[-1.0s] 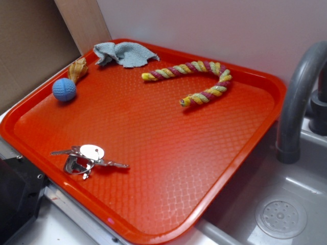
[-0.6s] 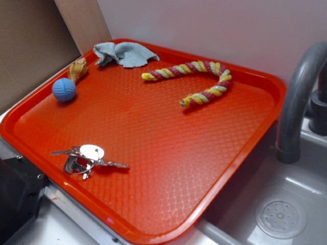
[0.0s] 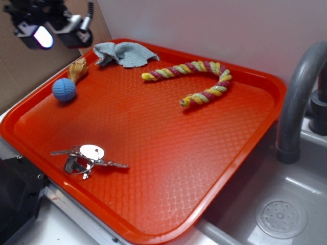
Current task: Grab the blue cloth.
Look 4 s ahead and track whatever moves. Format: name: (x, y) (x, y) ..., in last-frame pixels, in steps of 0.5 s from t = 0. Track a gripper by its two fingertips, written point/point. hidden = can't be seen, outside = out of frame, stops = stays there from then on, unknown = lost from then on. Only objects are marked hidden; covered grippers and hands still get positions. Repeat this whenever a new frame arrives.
light blue cloth: (125, 54) (125, 54) (125, 54) (125, 54) (125, 54) (127, 53) (128, 53) (115, 49) (102, 45)
robot's right gripper: (51, 43)/(81, 41) (76, 44)/(104, 41) (89, 43)/(119, 43) (90, 42)/(120, 43) (103, 44)/(129, 53) (110, 47)/(135, 58) (122, 53)/(134, 58) (120, 55)/(128, 58) (80, 25)/(90, 25)

